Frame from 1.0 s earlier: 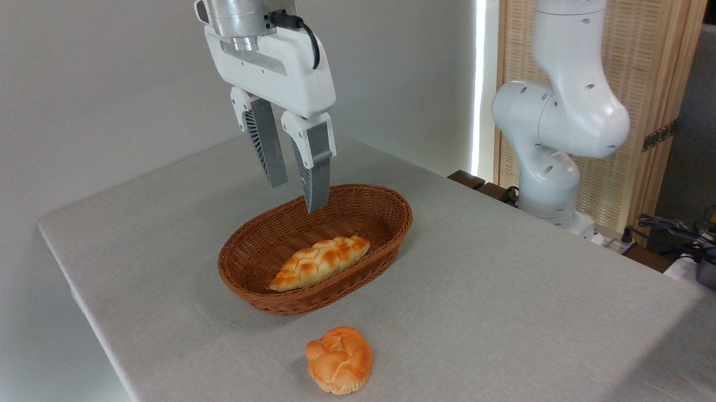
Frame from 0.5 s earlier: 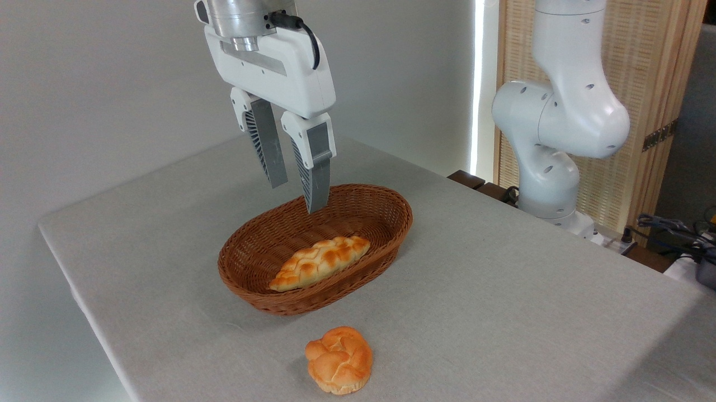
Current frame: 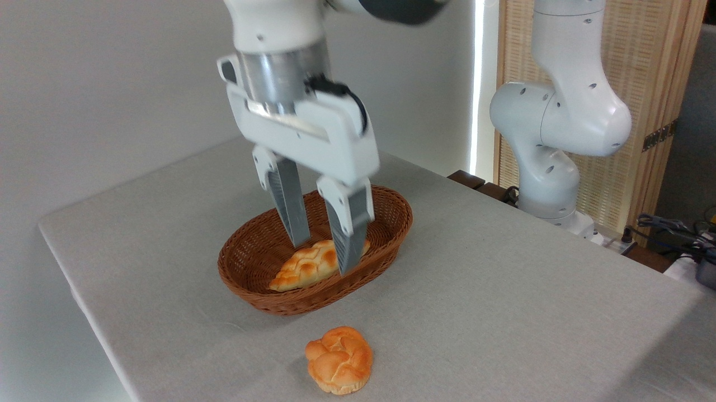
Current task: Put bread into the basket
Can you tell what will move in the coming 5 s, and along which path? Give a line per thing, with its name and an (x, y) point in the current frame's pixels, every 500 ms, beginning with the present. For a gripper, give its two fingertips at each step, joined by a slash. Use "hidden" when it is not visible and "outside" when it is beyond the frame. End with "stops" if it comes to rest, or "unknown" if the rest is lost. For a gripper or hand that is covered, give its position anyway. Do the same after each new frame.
round knotted bread roll: (339, 360) (338, 360) (336, 359) (334, 341) (333, 296) (332, 252) (334, 221) (340, 210) (345, 206) (349, 212) (354, 218)
white two-finger robot gripper: (302, 242)/(349, 271) (318, 318)/(364, 351) (321, 349)/(364, 383) (321, 335)/(359, 367) (321, 292)/(351, 316) (320, 250)/(344, 265) (323, 220)/(340, 230) (330, 210)/(341, 219) (330, 201)/(338, 211) (318, 194)/(325, 209) (307, 187)/(313, 207)

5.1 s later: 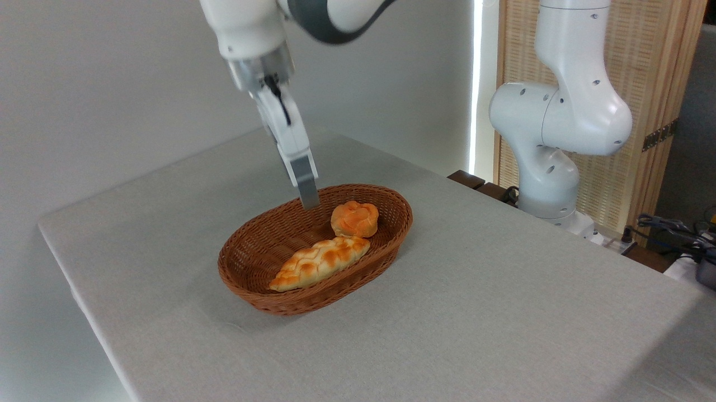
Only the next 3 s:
white two-finger robot gripper: (304, 185)/(311, 207) (273, 164)/(303, 194) (261, 168)/(296, 197) (263, 175)/(300, 204) (269, 182)/(306, 210) (274, 187)/(312, 214) (276, 188)/(314, 215)

